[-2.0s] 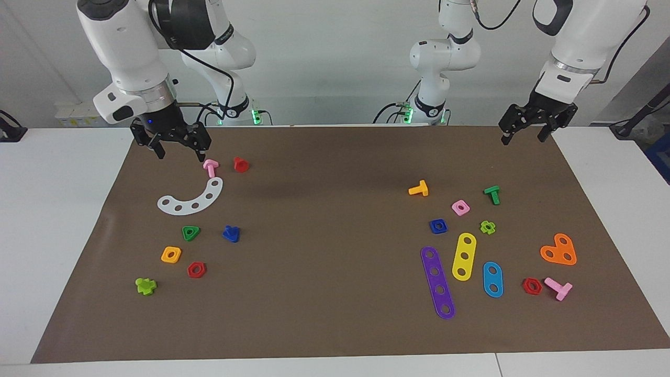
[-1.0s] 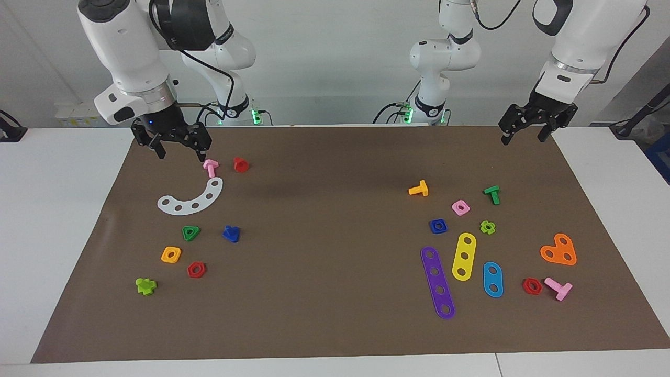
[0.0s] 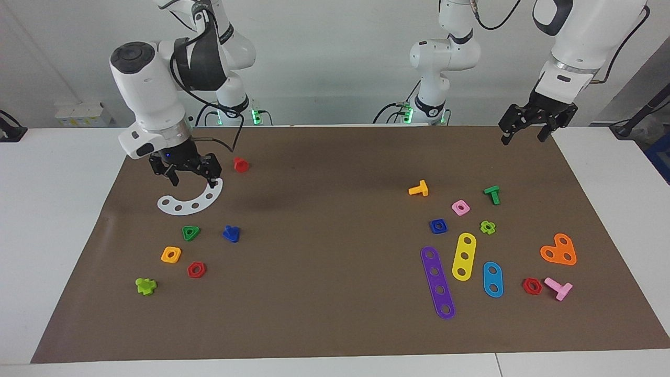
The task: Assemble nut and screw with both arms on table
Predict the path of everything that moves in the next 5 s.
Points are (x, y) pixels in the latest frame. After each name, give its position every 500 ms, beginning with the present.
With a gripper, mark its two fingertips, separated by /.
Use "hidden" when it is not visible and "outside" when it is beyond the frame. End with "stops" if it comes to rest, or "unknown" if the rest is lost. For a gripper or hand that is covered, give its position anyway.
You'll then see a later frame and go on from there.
blue screw: (231, 234) (231, 234) (231, 234) (231, 234) (231, 234) (231, 234) (243, 230) (273, 219) (321, 205) (338, 205) (338, 206)
robot's left gripper: (507, 141)/(541, 138) (507, 141)/(541, 138) (507, 141)/(541, 138) (507, 141)/(541, 138) (507, 141)/(541, 138) (507, 141)/(541, 138) (506, 141)/(540, 138) (503, 139)/(537, 136) (480, 169)/(512, 166) (435, 219)/(461, 216) (425, 225)/(448, 223)
robot's right gripper: (177, 183)/(211, 185) (194, 200)/(224, 202) (209, 216)/(236, 216) (213, 225)/(237, 224) (216, 232)/(237, 231) (220, 232)/(234, 231) (224, 229)/(230, 229) (268, 217)/(274, 216) (317, 203)/(323, 203) (336, 203)/(342, 203) (333, 204)/(342, 204)

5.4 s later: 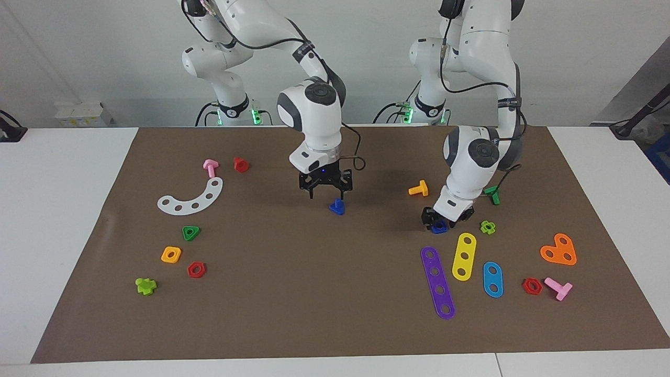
blue square nut: (438, 226) (440, 226) (433, 229) (375, 214) (352, 203) (340, 200) stops
robot's left gripper: (429, 226)/(451, 224) (432, 225)/(449, 224) (427, 228)/(441, 228) (360, 210)/(373, 209) (339, 200)/(352, 200) (334, 198)/(347, 198) (331, 201)/(344, 200) (327, 202)/(351, 200) (395, 208)/(425, 202) (473, 177)/(503, 171) (493, 159)/(525, 154)
robot's right gripper: (313, 197)/(340, 198) (260, 176)/(292, 181) (197, 164)/(230, 170) (153, 149)/(188, 155) stops

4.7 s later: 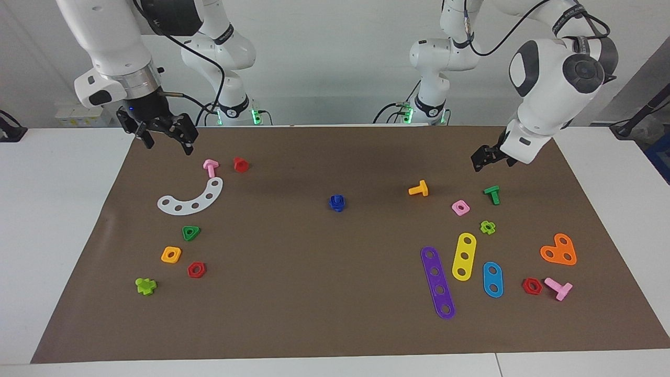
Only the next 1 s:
robot's left gripper: (479, 167)/(510, 162) (499, 161)/(533, 157) (500, 162)/(535, 158)

